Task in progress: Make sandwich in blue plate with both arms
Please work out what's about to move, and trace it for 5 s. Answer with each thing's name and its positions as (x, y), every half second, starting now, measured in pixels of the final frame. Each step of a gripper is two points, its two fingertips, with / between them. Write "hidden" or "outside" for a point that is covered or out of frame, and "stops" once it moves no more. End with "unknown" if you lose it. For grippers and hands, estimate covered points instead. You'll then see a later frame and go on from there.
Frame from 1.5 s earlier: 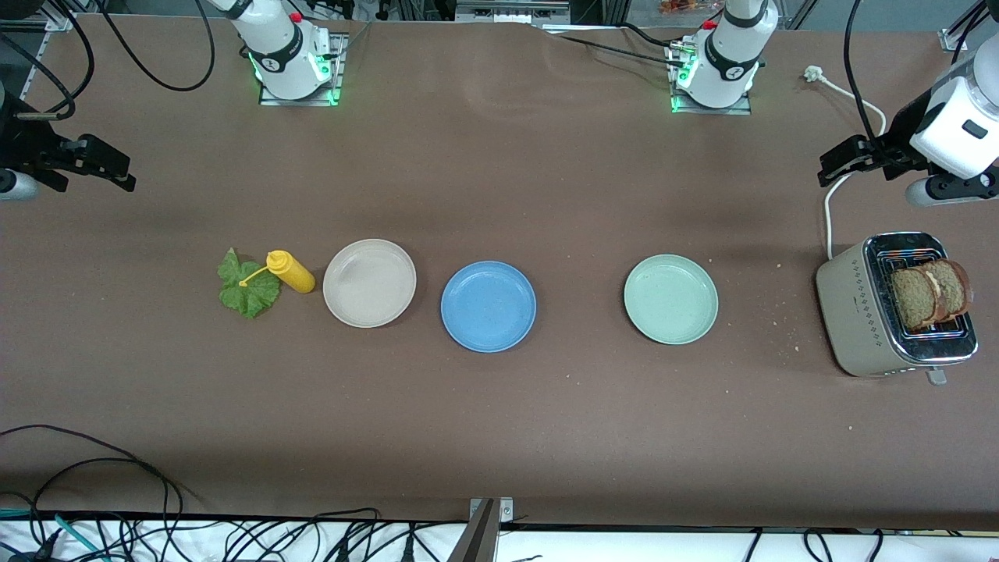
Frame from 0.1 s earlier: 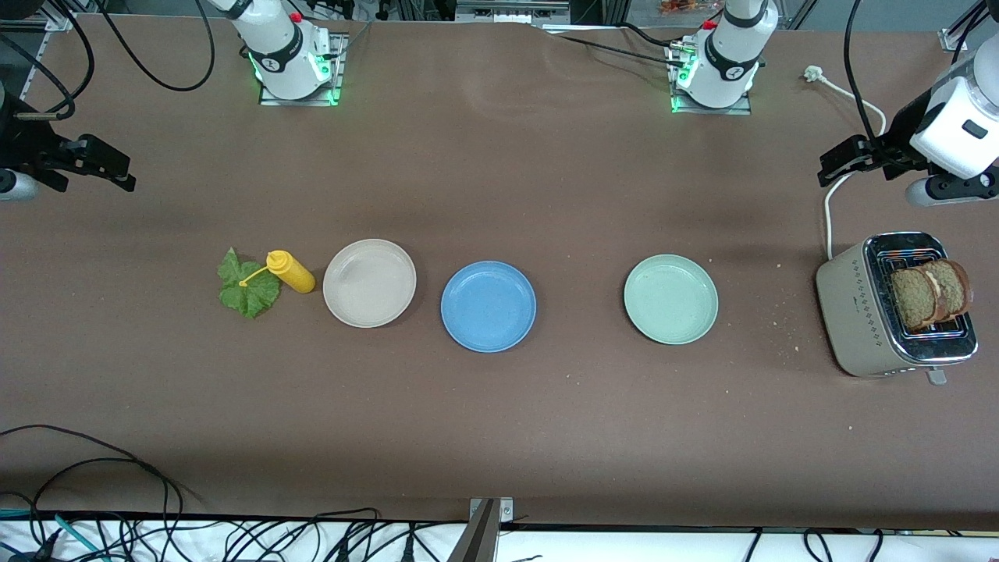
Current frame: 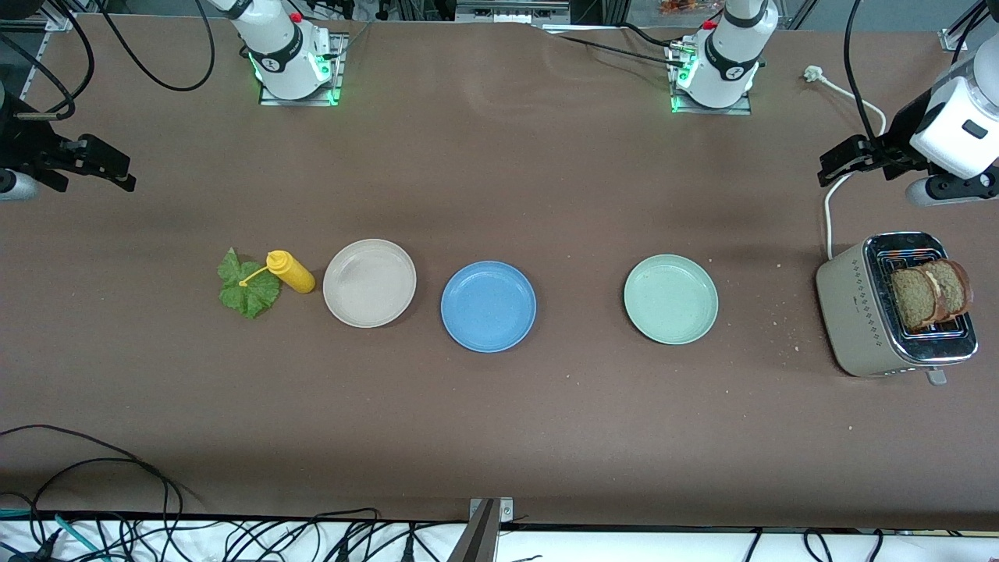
robot's left gripper: (822, 179)/(883, 173) (822, 179)/(883, 173) (822, 179)/(883, 173) (822, 179)/(882, 173) (822, 179)/(882, 173) (822, 179)/(882, 173) (822, 179)/(882, 173) (822, 179)/(882, 173) (822, 179)/(882, 173) (838, 181)/(900, 173) (853, 204)/(917, 198)

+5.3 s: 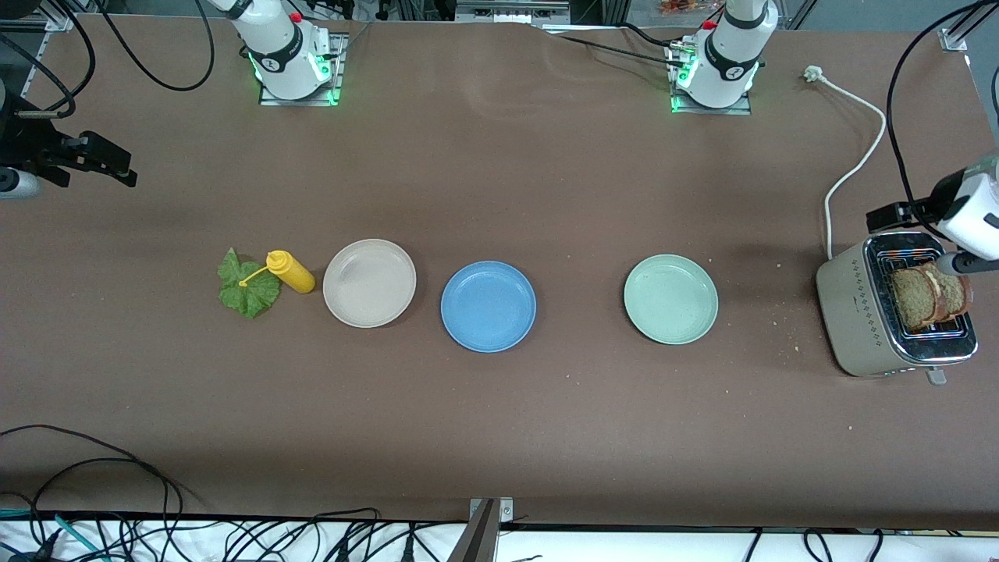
bread slice: (912, 298) (912, 298) (912, 298) (912, 299) (915, 298) (919, 296) (923, 294) (941, 276) (941, 264) (870, 269) (743, 271)
robot's left gripper: (871, 226)/(933, 218) (887, 260)/(946, 255) (907, 267)/(963, 265) (895, 271)/(946, 270) (896, 273)/(931, 272) (909, 273)/(918, 273) (927, 271)/(931, 271) (965, 239)/(969, 239) (971, 216)/(975, 217) (897, 228)/(901, 228) (757, 232)/(760, 232)

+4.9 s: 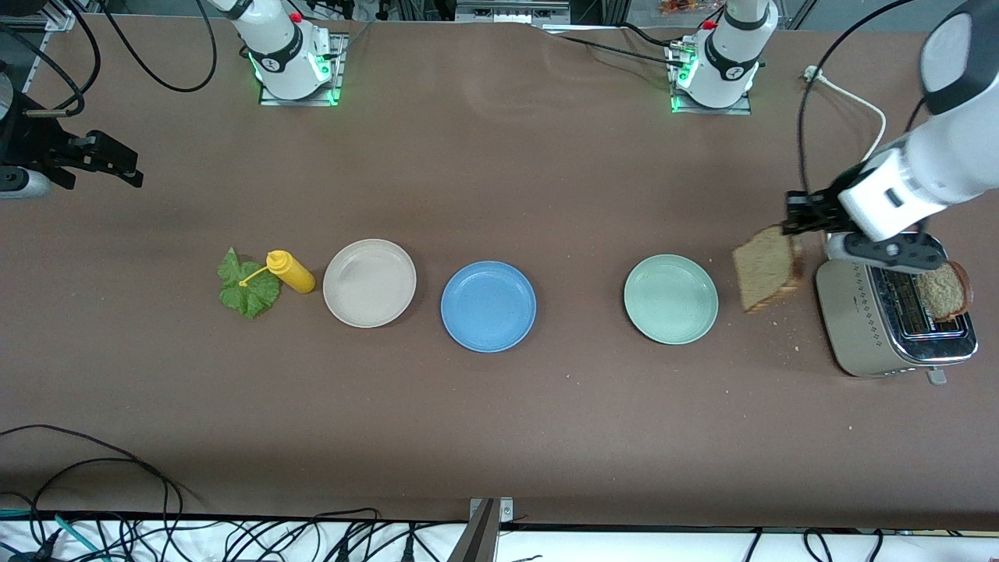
bread slice: (766, 269) (623, 282) (524, 286) (505, 291) (493, 297) (481, 302) (488, 306) stops
robot's left gripper: (781, 228)/(785, 229) (638, 249)/(640, 250) (533, 254)/(535, 255) (497, 261)/(499, 261) (488, 268)/(490, 269) (491, 275)/(494, 276) (506, 295)/(529, 300) (520, 293)/(556, 302) (641, 253)/(685, 266) (752, 186)/(809, 199) (831, 173)/(896, 177)
robot's right gripper: (75, 183)/(137, 182) (75, 183)/(137, 182) (75, 183)/(137, 182) (74, 184)/(137, 182) (74, 184)/(137, 182) (74, 184)/(137, 182) (74, 184)/(137, 182) (77, 185)/(139, 185) (111, 223)/(164, 226) (170, 255)/(215, 257) (203, 255)/(244, 256)

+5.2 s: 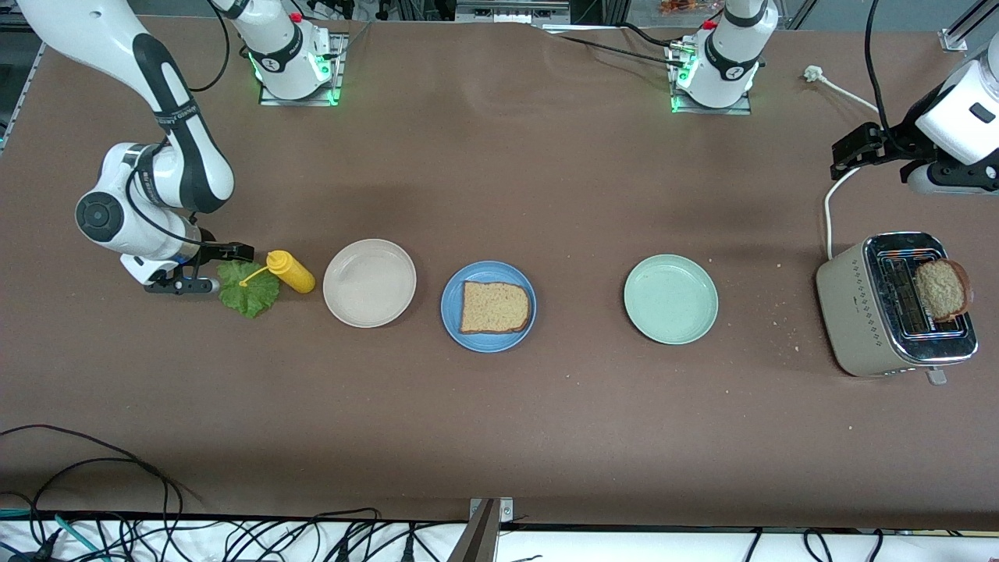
green lettuce leaf: (248, 286) (247, 288) (241, 289) (232, 290) (223, 291) (211, 272) (251, 262) (340, 261) (444, 276) (485, 292) (492, 304)
robot's right gripper: (206, 258)/(246, 258) (216, 267)/(251, 267) (227, 275)/(238, 275) (225, 278)/(228, 278) (203, 273)/(206, 273) (178, 249)/(181, 249) (204, 236)/(207, 236) (309, 235)/(312, 235) (421, 255)/(424, 255) (466, 278)/(469, 278) (470, 281)/(484, 280)

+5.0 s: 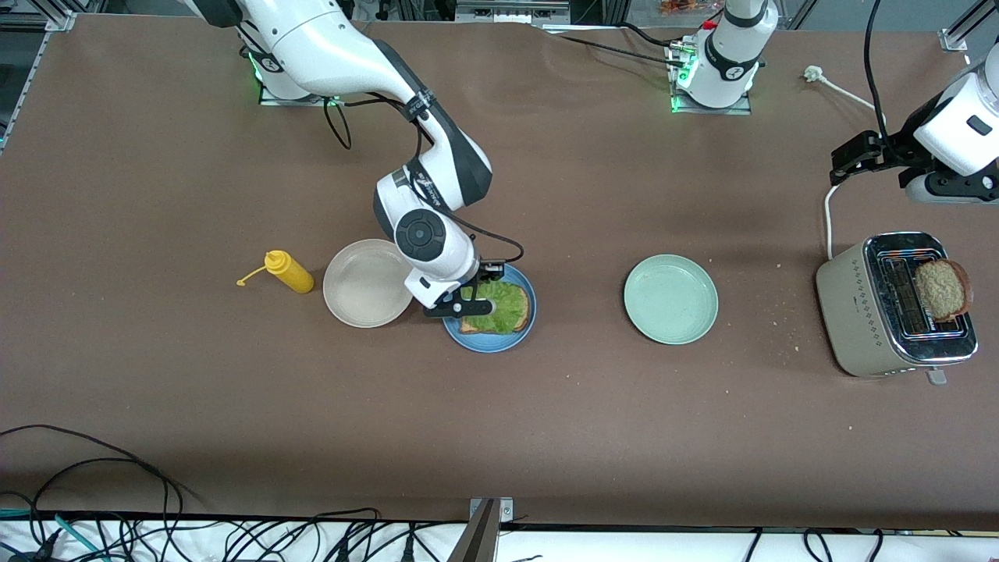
robot's right gripper: (470, 281)/(485, 280) (430, 278)/(475, 276) (343, 252)/(392, 245) (203, 222)/(245, 200) (162, 231)/(192, 198) (193, 260)/(206, 221) (233, 273)/(238, 233) (266, 280)/(268, 239) (284, 282)/(284, 241) (285, 287)/(286, 245) (297, 280)/(297, 256)

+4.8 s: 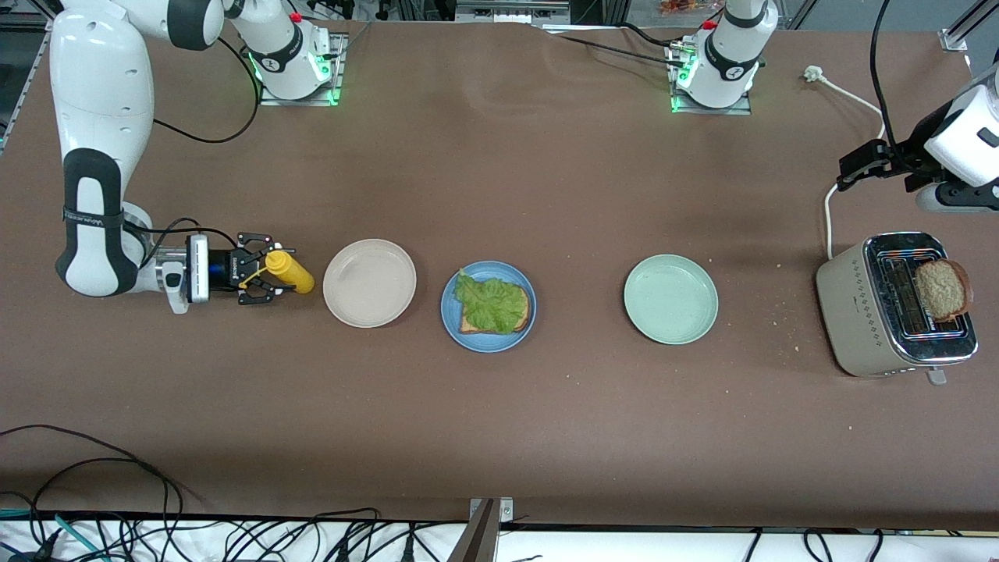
yellow mustard bottle: (290, 272) (289, 270) (286, 283) (323, 290) (367, 291) (383, 275) (390, 271) (396, 268) (393, 265) (363, 260) (323, 267)
robot's left gripper: (841, 184)/(904, 185) (841, 184)/(904, 185) (841, 184)/(904, 185) (841, 184)/(904, 185) (842, 184)/(904, 185) (842, 184)/(905, 185) (842, 184)/(905, 185) (843, 184)/(905, 185) (843, 187)/(905, 187) (854, 193)/(915, 192) (888, 209)/(949, 202)
robot's right gripper: (294, 285)/(294, 251) (298, 272)/(298, 265) (297, 285)/(297, 278) (326, 287)/(326, 286) (372, 292)/(373, 290) (396, 284)/(396, 282) (395, 282)/(395, 280) (398, 280)/(398, 278) (399, 274)/(399, 273) (383, 268)/(383, 266) (329, 264)/(330, 262)

